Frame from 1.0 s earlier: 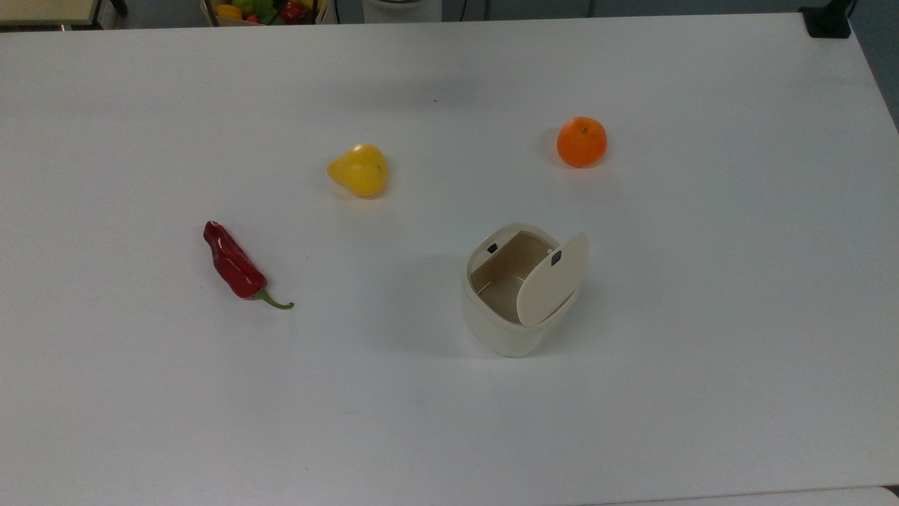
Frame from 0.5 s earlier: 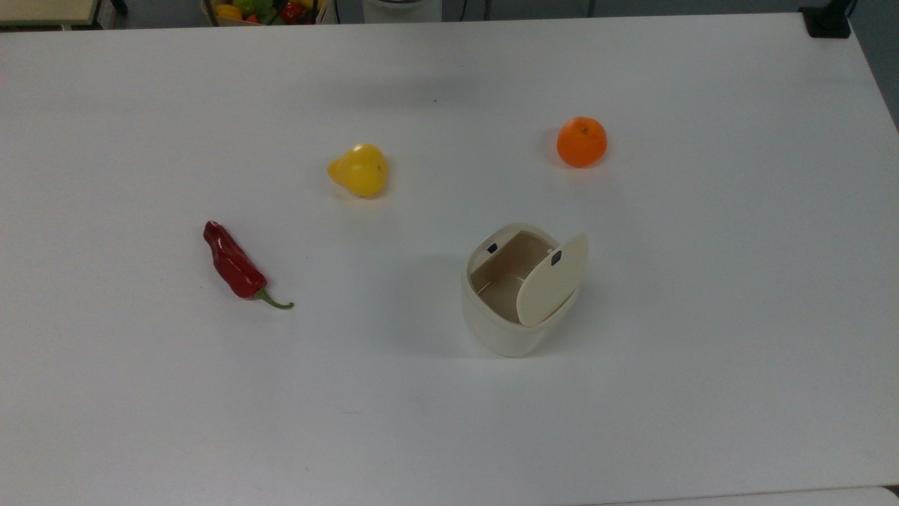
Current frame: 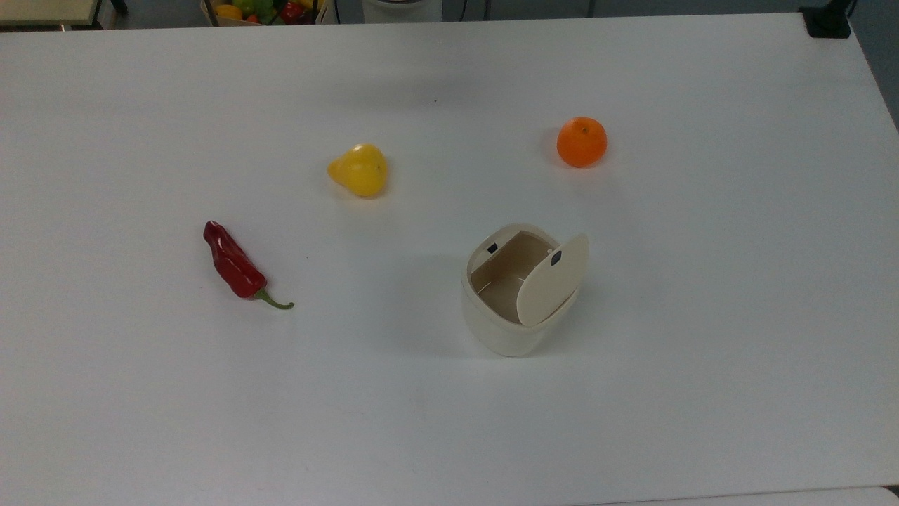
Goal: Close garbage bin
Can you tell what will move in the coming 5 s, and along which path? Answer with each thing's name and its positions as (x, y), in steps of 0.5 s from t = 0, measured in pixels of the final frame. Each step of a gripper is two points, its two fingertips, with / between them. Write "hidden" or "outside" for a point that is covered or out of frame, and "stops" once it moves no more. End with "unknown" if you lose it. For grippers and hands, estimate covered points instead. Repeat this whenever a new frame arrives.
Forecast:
cream garbage bin lid: (553, 281) (553, 281) (553, 281) (553, 281) (553, 281) (553, 281) (553, 281) (550, 280) (538, 276) (525, 274) (521, 274)
gripper: outside outside outside (290, 48)/(291, 48) (384, 148)/(385, 148) (509, 222)/(510, 221) (575, 280)/(576, 279) (563, 280)/(564, 280) (534, 274)/(535, 274) (521, 264)/(522, 264) (510, 267)/(511, 267)

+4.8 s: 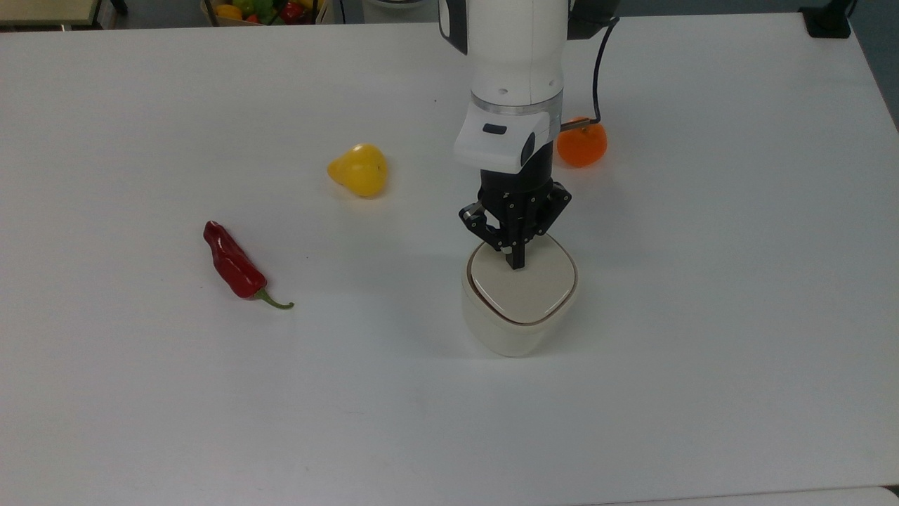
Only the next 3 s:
gripper: (516, 266)/(517, 266) (508, 267)/(509, 267) (509, 266)/(509, 266) (482, 213)/(482, 213) (363, 120)/(364, 120) (302, 32)/(306, 33) (267, 23)/(330, 33)

